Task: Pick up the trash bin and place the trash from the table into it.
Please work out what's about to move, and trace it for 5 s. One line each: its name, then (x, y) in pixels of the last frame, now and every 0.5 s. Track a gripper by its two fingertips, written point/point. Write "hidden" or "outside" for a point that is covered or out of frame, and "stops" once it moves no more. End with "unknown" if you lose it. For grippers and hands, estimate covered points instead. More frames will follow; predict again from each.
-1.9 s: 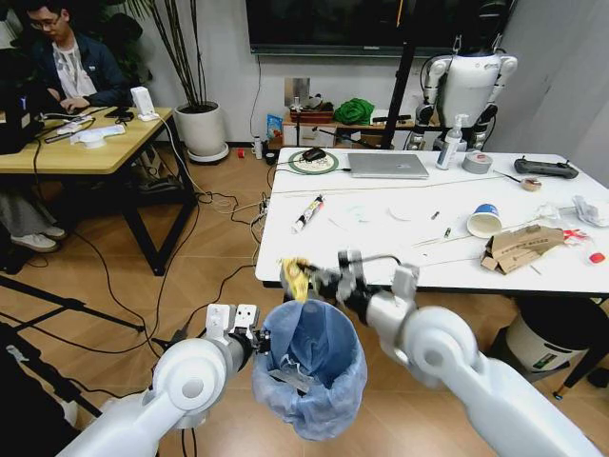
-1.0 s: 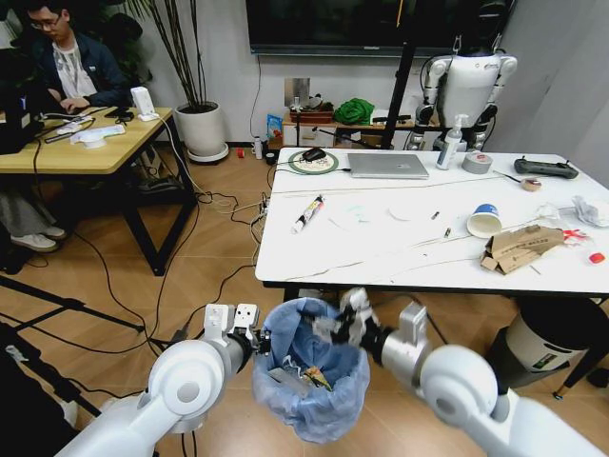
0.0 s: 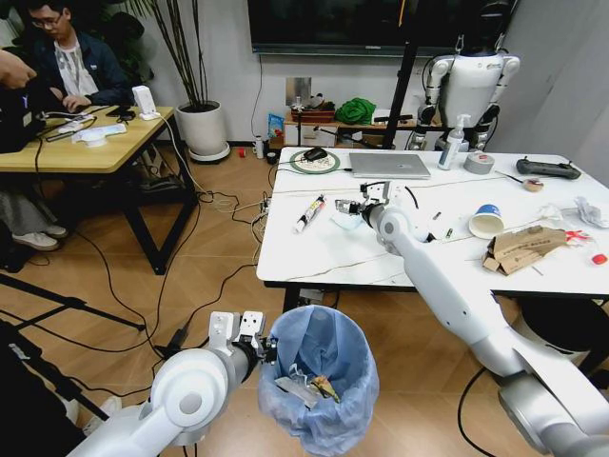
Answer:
light blue face mask: (350, 217) (350, 217) (352, 217) (354, 217) (318, 234) (293, 330) (298, 361) (296, 365) stops
robot's right gripper: (368, 210)/(341, 206) (367, 212)/(345, 211) (363, 218)/(354, 217) (363, 216)/(362, 216) (324, 227)/(324, 227) (297, 318)/(297, 318) (312, 319)/(304, 333) (351, 254)/(323, 259) (359, 223)/(328, 219) (336, 207)/(306, 202) (321, 214)/(293, 211)

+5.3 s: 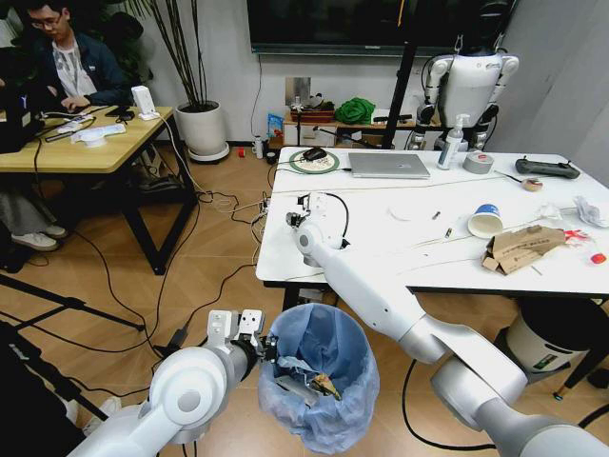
trash bin with blue liner: (319, 376) (316, 374) (313, 371) (310, 369) (308, 364) (306, 360) (305, 363) (305, 372) stops
yellow snack wrapper: (324, 386) (322, 383) (319, 381) (316, 378) (312, 374) (308, 370) (306, 374) (306, 383) stops
light blue face mask: (296, 368) (294, 365) (291, 363) (289, 361) (285, 359) stops
black and white tube: (308, 213) (313, 208) (318, 202) (320, 208) (312, 264) (304, 320) (299, 358) (297, 367) stops
robot's left gripper: (276, 340)/(276, 340) (276, 339)/(276, 339) (275, 338)/(275, 338) (266, 335)/(266, 335) (263, 332)/(263, 332) (261, 327)/(261, 327) (261, 329)/(261, 329) (263, 338)/(263, 338) stops
robot's right gripper: (315, 217)/(294, 215) (306, 219)/(302, 218) (309, 213)/(309, 213) (336, 216)/(336, 216) (319, 274)/(319, 274) (326, 314)/(325, 314) (339, 274)/(319, 282) (446, 226)/(408, 224) (439, 215)/(407, 208) (438, 214)/(411, 204) (432, 218)/(409, 210)

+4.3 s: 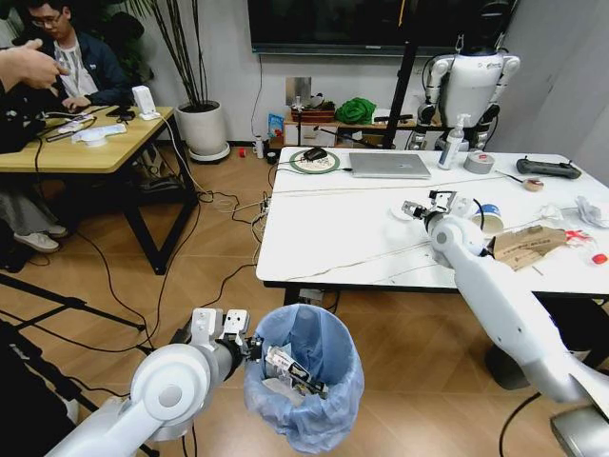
yellow snack wrapper: (304, 387) (307, 386) (309, 384) (310, 382) (308, 380) (308, 378) (309, 377) (308, 379) (309, 381) (319, 385) (319, 386)
white plastic cup lid: (401, 212) (401, 213) (402, 213) (381, 223) (344, 240) (314, 270) (309, 328) (309, 352) (311, 358) stops
flattened brown cardboard box: (521, 248) (521, 248) (521, 248) (521, 248) (521, 248) (521, 248) (521, 248) (521, 248) (521, 248) (510, 248) (486, 248)
blue paper cup: (485, 221) (485, 221) (485, 221) (485, 221) (485, 221) (485, 221) (485, 221) (485, 221) (485, 221) (474, 222) (452, 222)
small battery: hidden hidden hidden hidden hidden (447, 232) (447, 232) (447, 232) (447, 232) (437, 233) (415, 233)
robot's right gripper: (437, 213)/(408, 203) (434, 216)/(407, 206) (427, 217)/(412, 212) (415, 215)/(414, 215) (413, 194)/(413, 194) (327, 240)/(327, 240) (325, 313)/(319, 318) (353, 255)/(327, 266) (459, 225)/(418, 226) (477, 241)/(435, 238) (480, 243)/(437, 240)

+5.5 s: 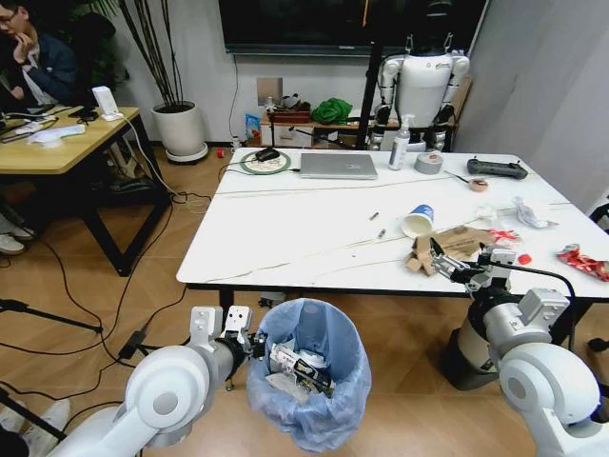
trash bin with blue liner: (309, 373) (311, 374) (312, 380) (314, 385) (313, 383) (310, 379) (309, 377) (309, 375) (308, 372) stops
yellow snack wrapper: (319, 387) (321, 387) (322, 394) (324, 400) (322, 397) (320, 393) (319, 390) (319, 388) (317, 385) (315, 382) hidden
light blue face mask: (285, 358) (286, 359) (287, 365) (290, 369) (288, 367) (285, 364) (285, 361) (284, 359) (283, 357) stops
black and white tube: (302, 368) (304, 369) (304, 376) (307, 381) (305, 378) (302, 375) (302, 372) (301, 370) (300, 368) stops
white plastic cup lid: (312, 360) (314, 361) (315, 368) (317, 373) (315, 371) (313, 367) (312, 364) (312, 362) (311, 360) stops
flattened brown cardboard box: (449, 248) (406, 249) (397, 249) (395, 249) (395, 249) (395, 249) (393, 248) (381, 242) (364, 232) (347, 223) (341, 259)
blue paper cup: (419, 222) (383, 221) (374, 221) stops
small battery: (382, 233) (347, 233) (338, 233) (337, 233) (337, 233) (337, 233) (337, 233) (337, 233) hidden hidden hidden
robot's left gripper: (265, 336)/(266, 336) (267, 337)/(267, 337) (269, 343)/(269, 343) (272, 349)/(272, 349) (269, 346)/(269, 346) (268, 343)/(268, 343) (266, 340)/(267, 340) (267, 338)/(267, 338) (265, 338)/(265, 338) (263, 335)/(263, 335) (266, 333)/(266, 333)
robot's right gripper: (477, 245)/(435, 241) (475, 247)/(434, 243) (449, 244)/(412, 235) (443, 234)/(407, 225) (448, 232)/(413, 227) (441, 234)/(410, 227) (435, 235)/(414, 230) (427, 234)/(423, 233) (426, 216)/(425, 216) (392, 196)/(392, 196) (365, 250)/(365, 250)

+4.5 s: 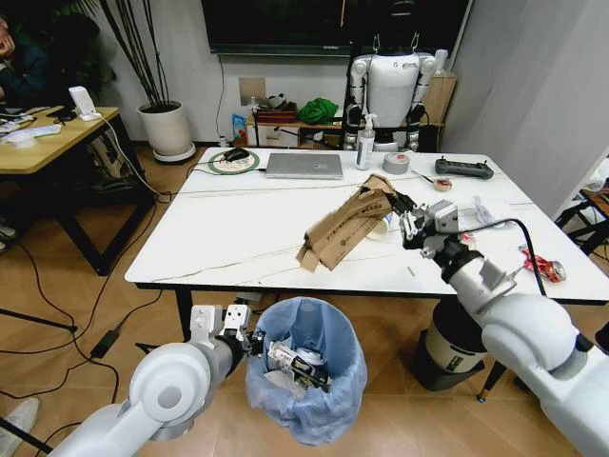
trash bin with blue liner: (306, 369) (308, 369) (310, 368) (310, 369) (309, 373) (310, 382) (310, 381) (310, 378) (307, 375) (303, 367) (300, 360)
black and white tube: (299, 366) (300, 364) (301, 363) (301, 365) (301, 370) (301, 378) (301, 376) (301, 373) (298, 370) (293, 363) (291, 358)
flattened brown cardboard box: (347, 223) (341, 259) (334, 296) (325, 324) (318, 345) (320, 353) (320, 352) (319, 348) (316, 346) (310, 336) (308, 330)
blue paper cup: (375, 222) (375, 222) (375, 222) (375, 222) (375, 222) (373, 221) (373, 221) (375, 221) (378, 219) (351, 220) (323, 261)
robot's right gripper: (392, 196)/(392, 196) (365, 250)/(365, 250) (350, 278)/(347, 282) (360, 264)/(340, 290) (416, 222)/(378, 235) (426, 232)/(394, 231) (405, 219)/(376, 217) (400, 227)/(381, 225) (394, 223)/(390, 223) (373, 221)/(373, 221) (331, 258)/(331, 259)

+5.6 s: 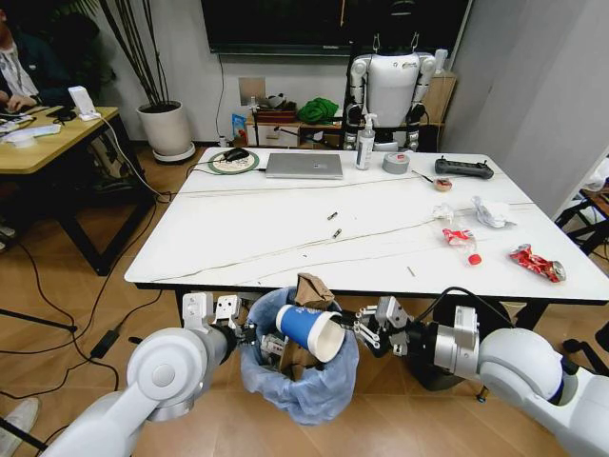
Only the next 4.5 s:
trash bin with blue liner: (300, 356) (300, 355) (303, 365) (308, 377) (308, 377) (308, 375) (307, 373) (305, 371) stops
light blue face mask: (272, 345) (274, 346) (277, 355) (281, 366) (282, 365) (282, 364) (281, 362) (279, 360) stops
black and white tube: (290, 356) (291, 355) (293, 362) (298, 372) (298, 372) (298, 371) (297, 368) (296, 366) stops
flattened brown cardboard box: (306, 327) (309, 328) (313, 338) (319, 348) (319, 349) (319, 348) (317, 346) (316, 343) stops
blue paper cup: (310, 331) (313, 351) (316, 363) (321, 376) (321, 377) (320, 375) (318, 373) (317, 371) stops
robot's left gripper: (255, 327)/(255, 327) (256, 327)/(257, 327) (259, 329)/(259, 329) (265, 344)/(265, 344) (265, 343)/(265, 343) (265, 342)/(265, 342) (264, 340)/(264, 340) (261, 337)/(261, 337) stops
robot's right gripper: (330, 315)/(330, 316) (326, 326)/(324, 332) (344, 285)/(329, 307) (389, 232)/(358, 238) (389, 213)/(356, 211) (359, 224)/(328, 220) (347, 229)/(321, 226) (344, 232)/(324, 229) (340, 234)/(329, 233) (338, 234)/(338, 234)

